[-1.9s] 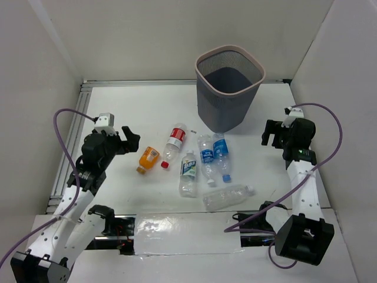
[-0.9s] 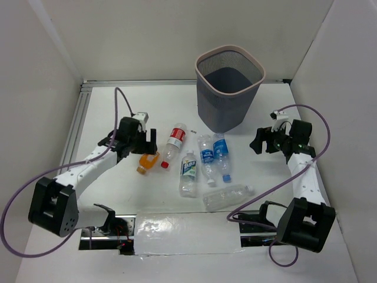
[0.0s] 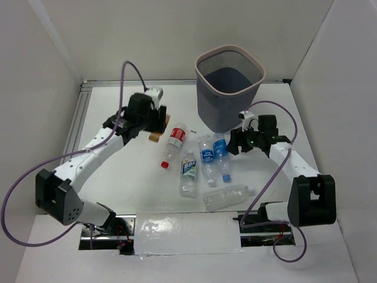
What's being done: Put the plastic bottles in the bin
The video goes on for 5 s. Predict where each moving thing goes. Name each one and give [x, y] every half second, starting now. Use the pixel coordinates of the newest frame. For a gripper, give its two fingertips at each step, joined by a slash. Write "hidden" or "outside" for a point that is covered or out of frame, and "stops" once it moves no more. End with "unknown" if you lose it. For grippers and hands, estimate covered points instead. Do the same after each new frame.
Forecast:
orange juice bottle: [159, 127] [199, 68] [229, 71] [225, 102] [221, 102] stops
blue-label bottle with blue cap: [221, 156] [221, 156] [223, 156] [226, 155] [225, 138] [221, 92] [221, 88] [223, 103] stops
red-label bottle with red cap: [174, 144] [174, 144] [174, 144] [174, 144] [174, 144] [174, 144] [174, 144] [175, 145] [182, 125] [212, 46] [227, 76]
robot's left gripper: [152, 123]/[165, 125] [198, 57]/[211, 61] [224, 64]/[242, 68] [197, 77]/[217, 84] [153, 150]/[172, 155] [159, 144]/[177, 148] [166, 138]/[183, 142] [170, 140]/[184, 144] [177, 125]/[185, 128] [206, 39]/[215, 43] [221, 56]/[237, 58]
robot's right gripper: [226, 149]/[237, 144] [219, 146]/[231, 142] [218, 152]/[231, 148] [215, 155]/[227, 152] [218, 152]/[224, 148] [210, 117]/[213, 107] [211, 53]/[229, 38] [232, 70]/[251, 59] [242, 126]/[248, 121] [237, 160]/[246, 143] [238, 168]/[245, 149]

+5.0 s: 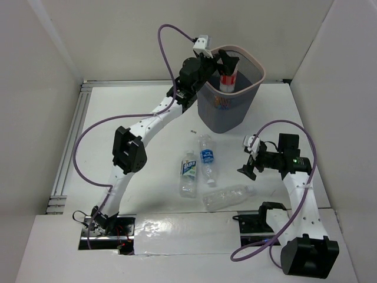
red-label bottle with red cap: [228, 79] [220, 97] [222, 102] stops
clear unlabelled bottle: [227, 197] [227, 197] [227, 197] [224, 193] [212, 133] [219, 64] [226, 78] [230, 91] hidden hidden hidden
green-and-blue-label bottle: [188, 175] [188, 175] [188, 175] [188, 175] [188, 175] [188, 175] [189, 173] [190, 161] [202, 104] [228, 53] [225, 85]
robot's left gripper: [220, 55]/[238, 58] [199, 57]/[219, 64] [156, 158]/[174, 163] [160, 162]/[178, 166] [163, 160]/[180, 165] [173, 166]/[189, 172] [181, 166]/[198, 174] [185, 168]/[193, 170] [190, 97]/[203, 102] [227, 47]/[243, 51] [215, 53]/[237, 59]
robot's right gripper: [238, 169]/[245, 149] [239, 186]/[237, 165] [234, 207]/[222, 190] [226, 198]/[219, 185] [211, 142]/[212, 125] [211, 66]/[222, 52] [224, 71]/[240, 57] [234, 94]/[241, 87] [235, 146]/[246, 133] [237, 156]/[239, 151] [223, 164]/[230, 150]

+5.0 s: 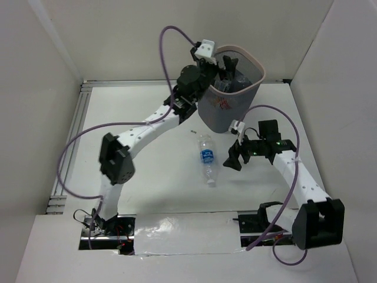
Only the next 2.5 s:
blue-label bottle with white cap: [207, 159] [207, 159] [207, 160] [182, 121] [215, 54] [221, 75]
robot's left gripper: [215, 53]/[237, 59] [151, 119]/[170, 125] [142, 157]/[161, 160] [144, 161]/[162, 164] [151, 160]/[169, 164] [153, 158]/[171, 163]
robot's right gripper: [223, 164]/[230, 150] [203, 157]/[215, 148] [200, 161]/[211, 155] [180, 134]/[183, 128] [212, 54]/[219, 47] [220, 69]/[237, 60]

